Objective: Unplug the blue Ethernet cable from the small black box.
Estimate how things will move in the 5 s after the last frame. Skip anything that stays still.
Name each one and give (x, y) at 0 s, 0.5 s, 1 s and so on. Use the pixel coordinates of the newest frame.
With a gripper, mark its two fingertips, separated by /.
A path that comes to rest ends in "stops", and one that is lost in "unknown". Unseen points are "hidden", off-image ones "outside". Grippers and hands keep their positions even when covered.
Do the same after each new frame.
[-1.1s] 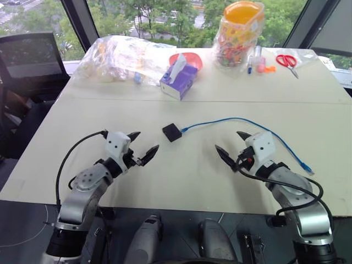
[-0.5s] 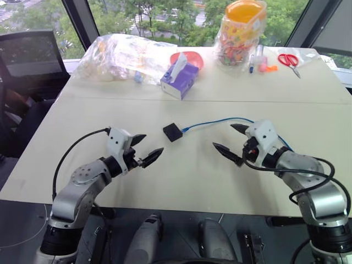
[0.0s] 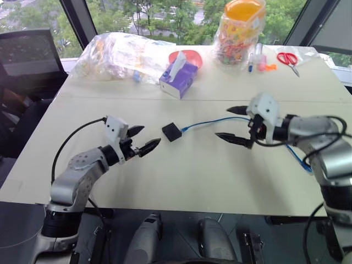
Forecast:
small black box: (172, 133) (169, 132) (167, 131) (166, 128) (166, 117) (171, 118) (166, 121) (165, 123) (163, 126) (163, 129) (164, 127)
blue Ethernet cable: (253, 123) (250, 120) (249, 120) (247, 120) (246, 119) (249, 122) (245, 127) (244, 127) (244, 127) (244, 131) (246, 133)
left gripper: (145, 127)/(162, 138) (144, 122)/(161, 134) (135, 129)/(154, 139) (132, 129)/(152, 139) (135, 121)/(154, 130) (151, 118)/(166, 128) (161, 118)/(171, 127) (166, 122)/(171, 128) (166, 125)/(169, 131) (165, 129)/(169, 136) (166, 127)/(170, 133)
right gripper: (226, 110)/(215, 134) (182, 112)/(182, 132) (182, 125)/(182, 137) (177, 125)/(177, 130) (177, 115)/(177, 119) (182, 116)/(182, 121) (177, 118)/(179, 124) (179, 115)/(179, 127) (183, 104)/(180, 133) (185, 115)/(184, 135) (183, 118)/(181, 131)

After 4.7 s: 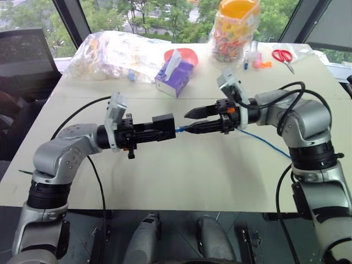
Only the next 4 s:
small black box: (164, 127) (165, 126) (165, 125) (166, 126) (166, 128) (165, 130) (165, 128) (167, 123) (169, 118)
blue Ethernet cable: (245, 133) (246, 134) (247, 136) (247, 136) (247, 137) (247, 137) (254, 132) (265, 124) (274, 117)
left gripper: (166, 127)/(170, 134) (167, 126)/(171, 133) (167, 126)/(171, 132) (168, 127)/(172, 133) (167, 129)/(171, 135) (167, 131)/(170, 137) (167, 128)/(171, 135) (168, 123)/(172, 129) (169, 118)/(173, 124)
right gripper: (184, 116)/(182, 129) (183, 120)/(180, 132) (182, 124)/(179, 136) (180, 127)/(178, 137) (179, 129)/(178, 136) (179, 131)/(178, 137) (187, 125)/(186, 131) (201, 114)/(201, 119) (213, 106)/(213, 109)

